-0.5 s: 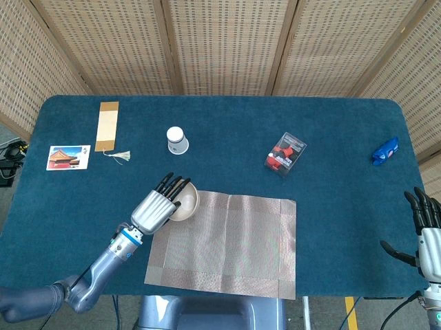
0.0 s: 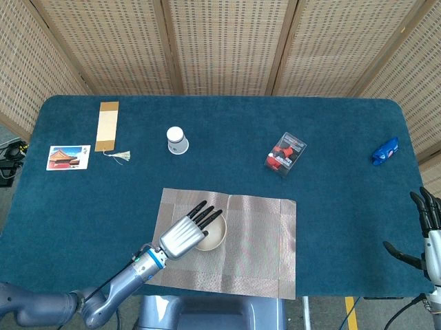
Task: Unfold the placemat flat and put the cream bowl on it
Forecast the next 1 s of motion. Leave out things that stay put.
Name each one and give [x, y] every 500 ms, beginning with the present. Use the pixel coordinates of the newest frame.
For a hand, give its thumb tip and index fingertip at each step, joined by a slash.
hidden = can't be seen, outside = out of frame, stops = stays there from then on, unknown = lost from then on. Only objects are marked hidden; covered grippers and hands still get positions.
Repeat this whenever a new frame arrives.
cream bowl: [207, 231] [229, 242] [223, 235]
left robot hand: [207, 232]/[222, 211] [223, 231]/[230, 214] [185, 230]/[208, 201]

